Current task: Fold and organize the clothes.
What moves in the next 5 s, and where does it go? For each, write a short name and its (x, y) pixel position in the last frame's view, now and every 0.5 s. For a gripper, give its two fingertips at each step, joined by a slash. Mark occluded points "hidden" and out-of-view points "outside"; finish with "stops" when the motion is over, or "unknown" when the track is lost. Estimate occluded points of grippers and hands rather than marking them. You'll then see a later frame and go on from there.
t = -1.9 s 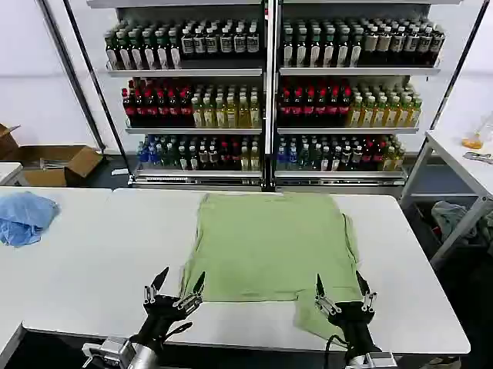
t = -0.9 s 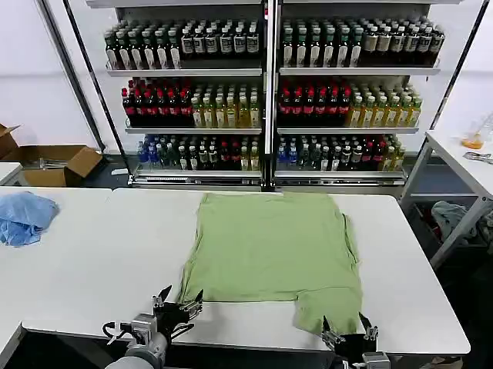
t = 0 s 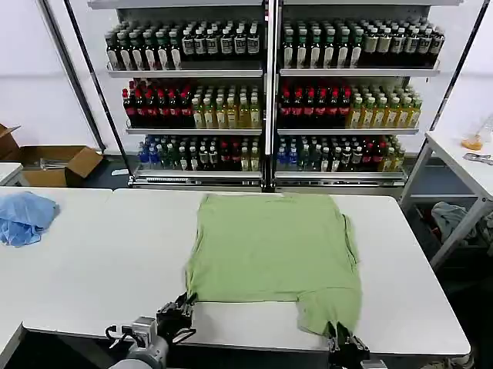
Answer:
light green shirt: (275, 252) (276, 256) (276, 257) (274, 244) (274, 242) (274, 243) (273, 243) (273, 243) (274, 244) (276, 252) (277, 264)
robot's left gripper: (192, 294)/(193, 294) (190, 294)/(191, 294) (182, 285)/(182, 285) (184, 274)/(185, 274) (191, 261)/(192, 261) (184, 255)/(209, 260) (180, 261)/(204, 265) (193, 266)/(194, 266) (193, 266)/(193, 266) (191, 275)/(191, 275) (186, 292)/(186, 293)
robot's right gripper: (333, 338)/(333, 338) (341, 339)/(341, 339) (358, 305)/(358, 305) (356, 267)/(356, 267) (348, 247)/(348, 247) (326, 254)/(351, 245) (337, 267)/(364, 261) (348, 282)/(348, 282) (346, 287)/(346, 287) (353, 294)/(353, 294) (350, 317)/(372, 311)

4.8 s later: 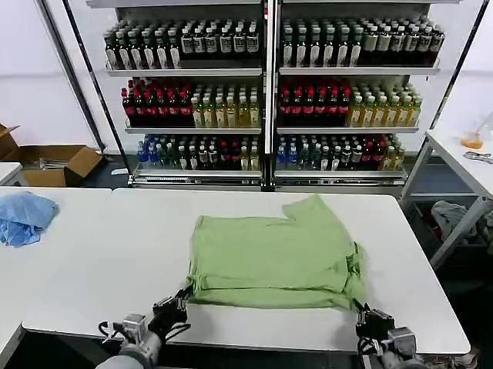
light green shirt: (278, 260) (276, 271) (275, 278) (275, 278) (275, 278) (275, 278) (272, 277) (269, 275) (269, 274) (271, 279) (273, 284)
robot's left gripper: (189, 286)/(190, 286) (166, 299)/(194, 304) (160, 284)/(188, 289) (168, 248)/(193, 251) (182, 227)/(204, 230) (198, 230)/(200, 230) (199, 236)/(200, 236) (199, 237)/(200, 237) (198, 230)/(199, 230) (193, 231)/(194, 231) (191, 251)/(192, 251)
robot's right gripper: (357, 305)/(357, 305) (354, 322)/(383, 312) (357, 284)/(388, 276) (334, 240)/(360, 236) (313, 219)/(336, 216) (306, 217)/(326, 214) (312, 224)/(312, 224) (309, 224)/(309, 224) (312, 216)/(312, 216) (326, 216)/(326, 216) (335, 239)/(335, 239)

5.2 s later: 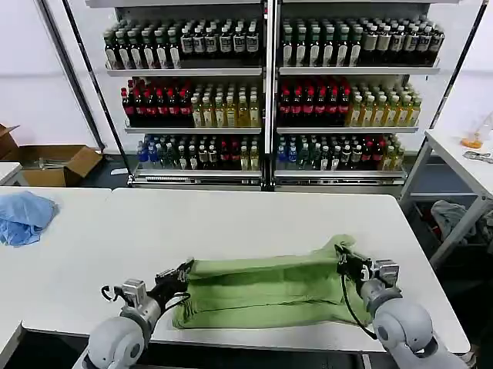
light green shirt: (273, 288) (273, 291) (273, 291) (271, 290) (231, 286) (194, 282) (202, 281) (210, 281) (214, 281) stops
robot's left gripper: (187, 259)/(198, 260) (175, 265)/(199, 269) (176, 277)/(202, 277) (190, 286)/(191, 286) (167, 282)/(167, 282) (91, 258)/(92, 258) (149, 240)/(150, 240) (208, 247)/(223, 237) (238, 251)/(257, 246) (184, 254)/(207, 250) (167, 265)/(189, 262)
robot's right gripper: (324, 250)/(349, 248) (326, 263)/(352, 259) (330, 273)/(356, 269) (332, 275)/(359, 272) (331, 273)/(358, 270) (330, 270)/(358, 266) stops

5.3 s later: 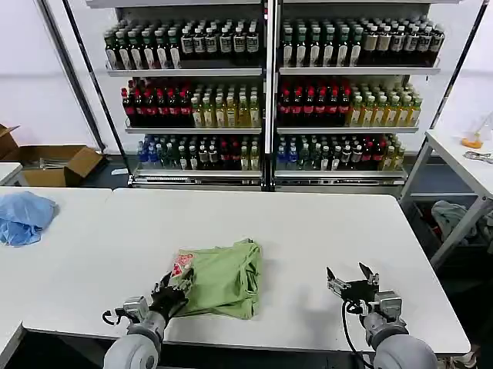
light green shirt: (216, 281) (217, 281) (176, 269) (94, 237) (152, 250) (200, 257) (233, 256) (233, 256) (233, 256) (239, 251) (252, 244)
robot's left gripper: (181, 271)/(183, 270) (186, 270)/(187, 270) (148, 251)/(149, 250) (92, 206)/(93, 206) (177, 241)/(178, 241) (228, 242)/(251, 250) (259, 235)/(284, 241) (206, 237)/(232, 238) (162, 254)/(189, 251) (152, 260)/(180, 257) (154, 263)/(183, 261)
robot's right gripper: (329, 268)/(356, 265) (329, 268)/(356, 264) (327, 265)/(354, 261) (325, 263)/(352, 259) (330, 261)/(358, 257) (327, 258)/(354, 255) (313, 251)/(340, 248) (282, 245)/(305, 245) (267, 239)/(267, 239) (266, 232)/(266, 232) (271, 219)/(292, 216)

